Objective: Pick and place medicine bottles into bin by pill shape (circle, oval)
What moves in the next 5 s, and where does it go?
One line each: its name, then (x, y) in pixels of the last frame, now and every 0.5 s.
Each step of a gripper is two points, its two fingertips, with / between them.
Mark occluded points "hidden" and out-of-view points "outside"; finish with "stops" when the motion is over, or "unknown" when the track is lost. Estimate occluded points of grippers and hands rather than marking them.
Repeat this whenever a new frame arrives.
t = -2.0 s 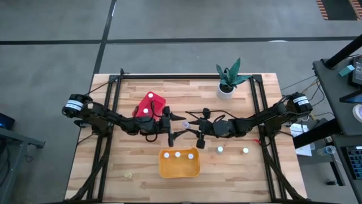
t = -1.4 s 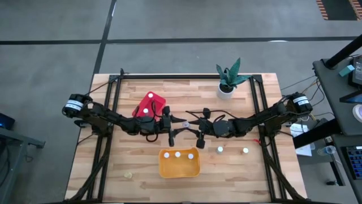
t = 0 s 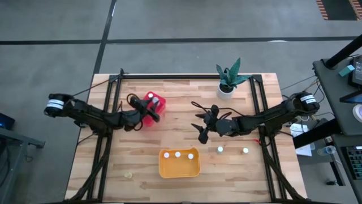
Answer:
robot's left gripper: (155, 98)/(158, 100) (153, 95)/(156, 97) (154, 97)/(158, 99) (154, 97)/(158, 99) (156, 96)/(160, 99) (159, 100)/(162, 105) (158, 104)/(161, 109) (154, 99)/(157, 105) (150, 102)/(152, 108) stops
robot's right gripper: (191, 124)/(195, 116) (191, 124)/(194, 116) (191, 124)/(194, 116) (191, 124)/(194, 116) (191, 124)/(194, 116) (194, 139)/(196, 132) (207, 151)/(210, 144) (218, 150)/(225, 145) (217, 151)/(224, 146) (217, 152)/(222, 148) (217, 151)/(220, 149)

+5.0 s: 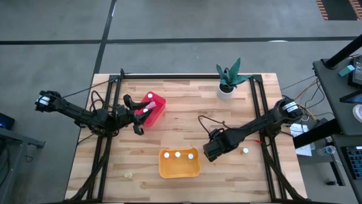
robot's right gripper: (217, 151)/(220, 149) (211, 152)/(214, 149) (202, 154)/(205, 151) (193, 158)/(195, 154) (187, 162)/(188, 157) (183, 164)/(183, 159) (183, 163)/(183, 159) (185, 163)/(185, 159) (184, 165)/(183, 158) (185, 165)/(184, 157) (190, 160)/(189, 152)

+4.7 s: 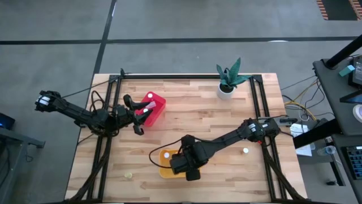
robot's left gripper: (150, 103)/(153, 109) (152, 107)/(153, 113) (155, 119)/(155, 127) (164, 127)/(163, 134) (163, 135)/(165, 140) (143, 165)/(147, 169) (122, 186)/(127, 189) (121, 180)/(128, 184) (121, 171)/(130, 176) (122, 174)/(130, 178) (125, 176)/(127, 177)
robot's right gripper: (187, 163)/(186, 154) (192, 158)/(190, 150) (192, 157)/(191, 149) (201, 149)/(200, 141) (209, 144)/(208, 135) (215, 141)/(214, 132) stops

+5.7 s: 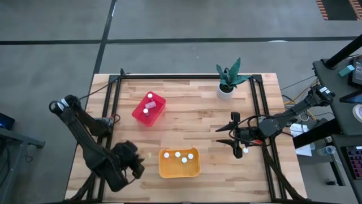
yellow medicine bottle: (145, 155) (164, 155) (183, 154) (180, 153) (178, 152) (177, 151) (176, 151) (176, 152) (178, 153) (183, 154) (187, 153)
robot's left gripper: (140, 158)/(142, 160) (157, 147)/(158, 150) (180, 152)/(180, 156) (178, 149)/(177, 153) (175, 149)/(174, 153) (174, 148)/(174, 152) (174, 148)/(174, 152) (174, 146)/(173, 153) (173, 141)/(171, 152) (164, 135)/(163, 146) (163, 130)/(162, 141)
robot's right gripper: (216, 141)/(215, 132) (216, 140)/(215, 132) (216, 140)/(215, 132) (206, 146)/(206, 137) (191, 155)/(191, 145) (182, 159)/(182, 149) (181, 157)/(181, 149) (181, 156)/(181, 150) (180, 155)/(180, 150) (185, 158)/(184, 153) (189, 159)/(189, 154)

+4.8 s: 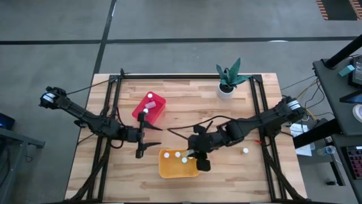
yellow medicine bottle: (187, 153) hidden hidden hidden hidden hidden hidden (192, 165) stops
robot's right gripper: (188, 157)/(188, 152) (193, 161)/(193, 156) (192, 164)/(192, 159) (191, 166)/(191, 162) (190, 169)/(190, 164) (190, 170)/(191, 162) (191, 167)/(191, 159) (211, 158)/(214, 150) (232, 149)/(238, 144) (242, 151)/(249, 149) (244, 152)/(251, 149)

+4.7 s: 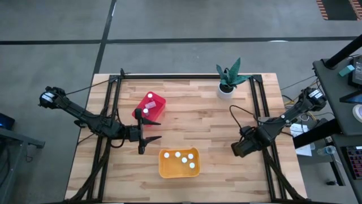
robot's left gripper: (161, 125)/(162, 136) (161, 125)/(162, 136) (161, 125)/(162, 136) (161, 125)/(162, 136) (161, 124)/(162, 136) (162, 117)/(164, 128) (164, 118)/(164, 128) (168, 120)/(168, 130) (172, 124)/(172, 133) (172, 126)/(172, 129) (172, 125)/(172, 128)
robot's right gripper: (243, 152)/(251, 149) (243, 152)/(250, 150) (240, 154)/(247, 152) (242, 153)/(245, 152) (229, 147)/(232, 146) (207, 130)/(210, 128) (185, 130)/(187, 126) (171, 129)/(172, 125) (169, 128)/(171, 124) (170, 128)/(171, 123) (173, 130)/(175, 123)

